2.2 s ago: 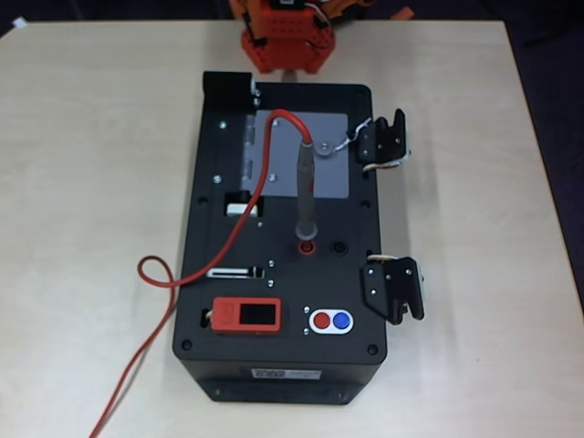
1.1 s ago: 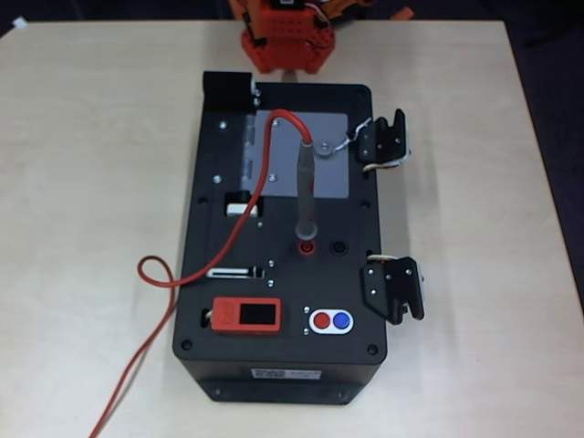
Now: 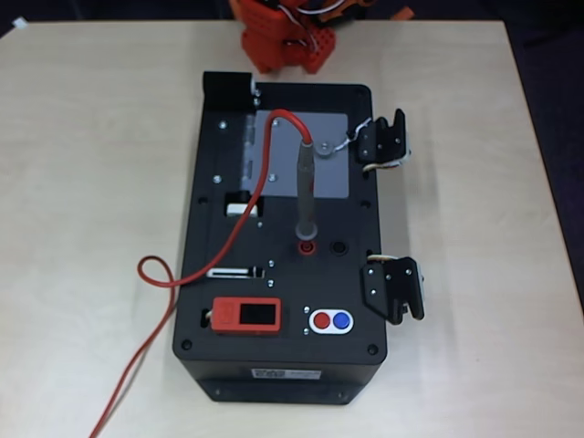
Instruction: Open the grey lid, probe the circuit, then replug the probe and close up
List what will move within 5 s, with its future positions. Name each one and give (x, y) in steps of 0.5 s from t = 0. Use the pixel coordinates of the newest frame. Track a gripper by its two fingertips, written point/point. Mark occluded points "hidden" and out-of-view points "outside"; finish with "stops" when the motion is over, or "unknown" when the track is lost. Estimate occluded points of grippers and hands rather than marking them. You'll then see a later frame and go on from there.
red robot gripper: outside outside outside outside (388, 63)/(400, 62) (354, 116)/(360, 110) (329, 137)/(338, 129) (341, 151)/(349, 141) (354, 151)/(361, 140) (346, 149)/(355, 140) (338, 146)/(348, 140)

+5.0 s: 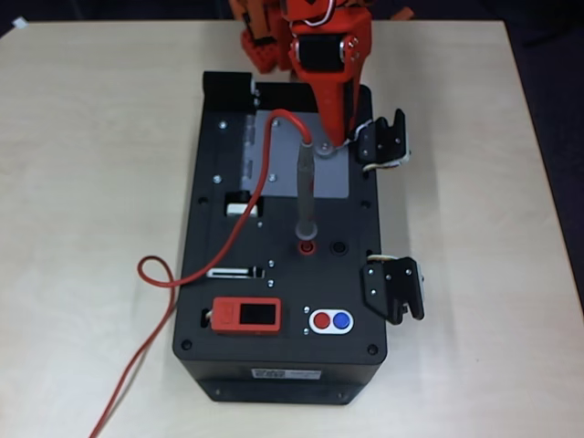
grey hinged lid: (299, 154) (299, 154) (299, 154) (299, 154) (299, 154) (299, 154) (299, 152) (284, 143) (256, 131) (234, 131) (211, 131)
red robot gripper: (338, 146)/(348, 141) (339, 149)/(350, 143) (341, 151)/(352, 145) (344, 154)/(355, 147) (352, 157)/(363, 149) (349, 155)/(360, 147) (345, 145)/(356, 136) (312, 117)/(325, 110) (254, 90)/(272, 88) (194, 91)/(232, 94) (134, 93)/(191, 101)

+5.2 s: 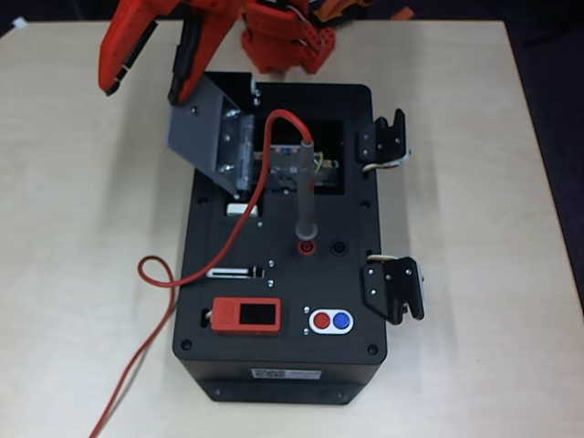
grey probe with red cable: (307, 194) (307, 194) (307, 194) (307, 194) (307, 194) (306, 195) (304, 196) (306, 202) (309, 206) (305, 210) (307, 205)
red robot gripper: (109, 93)/(175, 103) (168, 126)/(233, 131) (236, 151)/(303, 154) (271, 188)/(338, 187) (269, 220)/(334, 217) (261, 227)/(322, 224) (264, 232)/(319, 227) (272, 242)/(319, 235) (298, 245)/(317, 241) (298, 261)/(315, 259) (298, 258)/(316, 257)

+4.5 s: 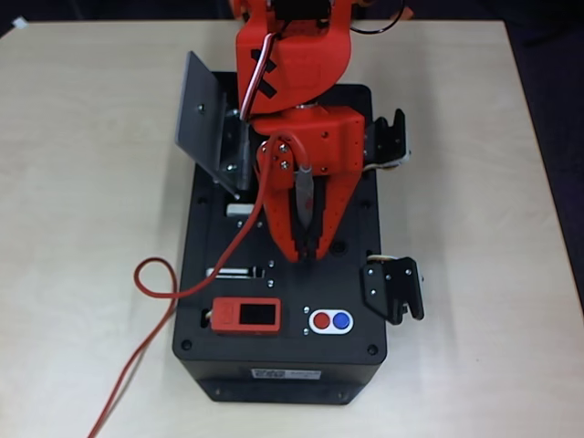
grey probe with red cable: (305, 210) (307, 205) (310, 197) (305, 183) (298, 153) (294, 115) (291, 68) (292, 58) (288, 65) (285, 67) (283, 68)
red robot gripper: (298, 261)/(315, 259) (298, 258)/(316, 257) (301, 252)/(318, 251) (294, 237)/(311, 236) (286, 209)/(303, 207) (281, 176)/(297, 174) (279, 133)/(296, 132) (279, 123)/(296, 122) (277, 128)/(293, 127) (274, 129)/(291, 128) (271, 129)/(288, 128)

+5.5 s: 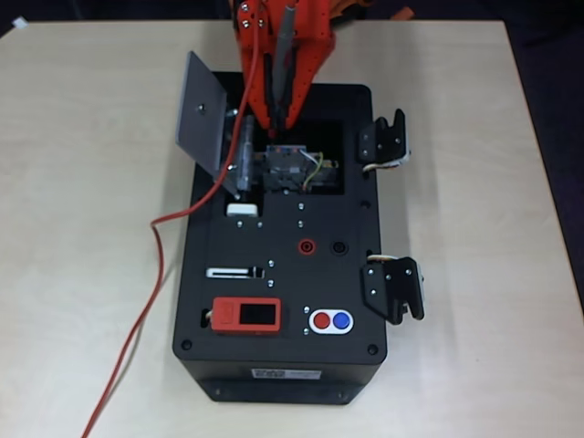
grey probe with red cable: (280, 69) (280, 78) (276, 98) (271, 100) (272, 100) (272, 100) (274, 93) (277, 85) (292, 92) (311, 118) (330, 144)
red robot gripper: (268, 129)/(285, 128) (268, 135)/(285, 134) (266, 149)/(281, 148) (262, 150)/(278, 149) (263, 151)/(278, 150) (263, 151)/(278, 150) (264, 148)/(280, 147) (265, 144)/(282, 143) (280, 157)/(298, 156) (302, 188)/(320, 187) (325, 220)/(343, 218)

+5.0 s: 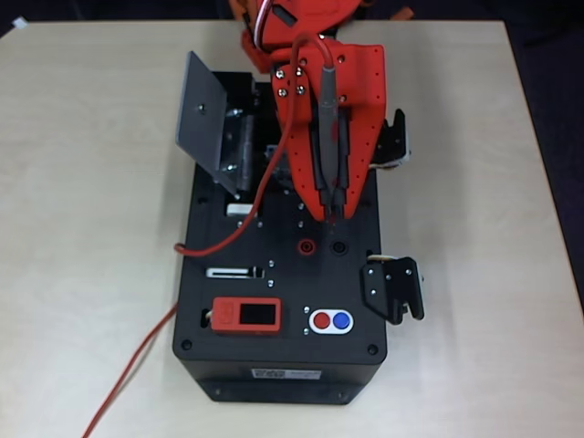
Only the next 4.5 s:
grey probe with red cable: (330, 144) (337, 161) (343, 177) (343, 178) (339, 180) (342, 166) (338, 170) (334, 174) (337, 177) (339, 182)
red robot gripper: (325, 220)/(343, 218) (332, 231)/(350, 229) (339, 242)/(357, 239) (339, 241)/(356, 238) (334, 237)/(350, 235) (337, 231)/(354, 229) (333, 235)/(350, 233) (329, 238)/(346, 237) (333, 240)/(349, 238) (335, 242)/(352, 239)

